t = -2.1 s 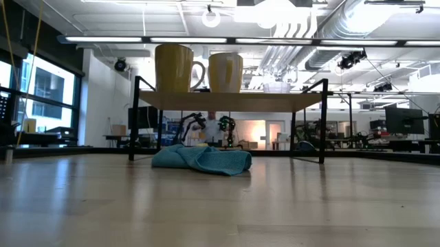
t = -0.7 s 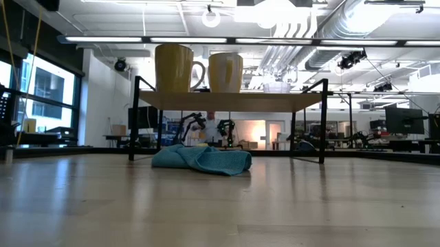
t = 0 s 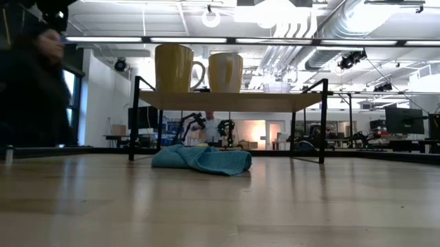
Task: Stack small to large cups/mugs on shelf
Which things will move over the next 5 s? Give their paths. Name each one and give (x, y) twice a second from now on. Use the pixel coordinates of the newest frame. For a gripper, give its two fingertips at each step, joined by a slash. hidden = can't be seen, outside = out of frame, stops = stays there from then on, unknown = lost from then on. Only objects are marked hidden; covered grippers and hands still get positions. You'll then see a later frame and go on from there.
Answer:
left gripper: outside outside (105, 4)/(100, 0) (109, 17)/(101, 4) (112, 43)/(104, 31) (113, 54)/(105, 43) stops

